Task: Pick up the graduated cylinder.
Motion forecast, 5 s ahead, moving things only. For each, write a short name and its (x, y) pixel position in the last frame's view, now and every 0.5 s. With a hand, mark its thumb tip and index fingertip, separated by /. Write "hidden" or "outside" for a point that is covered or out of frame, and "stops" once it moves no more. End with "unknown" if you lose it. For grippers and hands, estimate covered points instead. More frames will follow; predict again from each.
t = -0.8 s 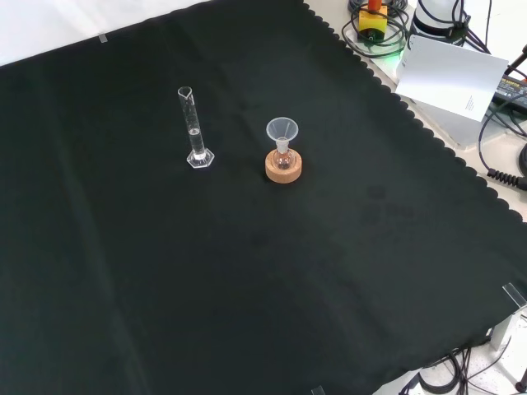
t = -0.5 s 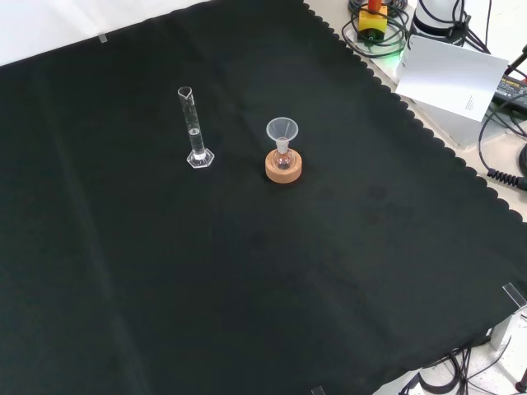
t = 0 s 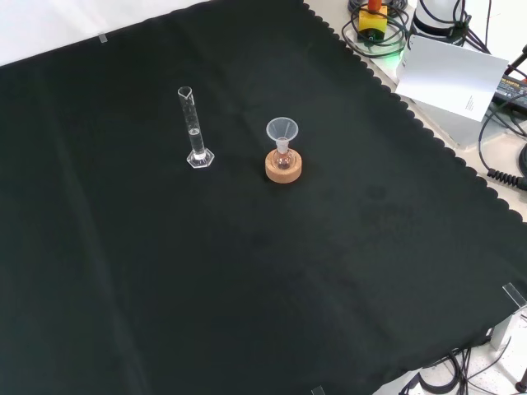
white five-fingered robot hand: outside outside outside (212, 37)/(158, 24) (207, 53)/(155, 42) (201, 37)/(148, 22) (196, 26)/(145, 10) (207, 58)/(161, 51) (212, 83)/(170, 84) (207, 95)/(167, 97) (208, 108)/(168, 113)

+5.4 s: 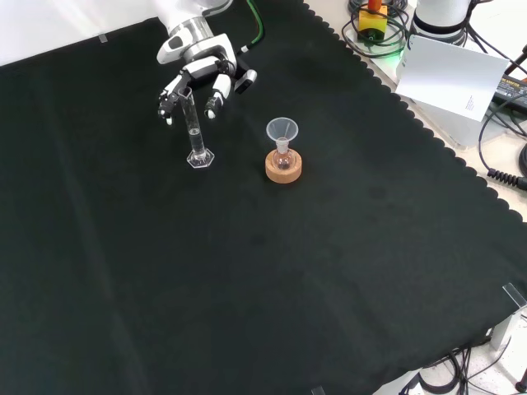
glass graduated cylinder: (194, 129) (194, 129) (194, 129) (194, 129) (194, 129) (194, 129) (194, 129) (193, 128) (192, 123) (191, 114) (189, 101)
white five-fingered robot hand: (210, 116)/(170, 123) (208, 121)/(168, 128) (209, 127)/(172, 134) (213, 132)/(177, 140) (208, 131)/(174, 139) (212, 136)/(179, 145) (211, 137)/(179, 146) (208, 135)/(180, 144) (201, 127)/(182, 137) (200, 120)/(182, 129) (199, 109)/(181, 116)

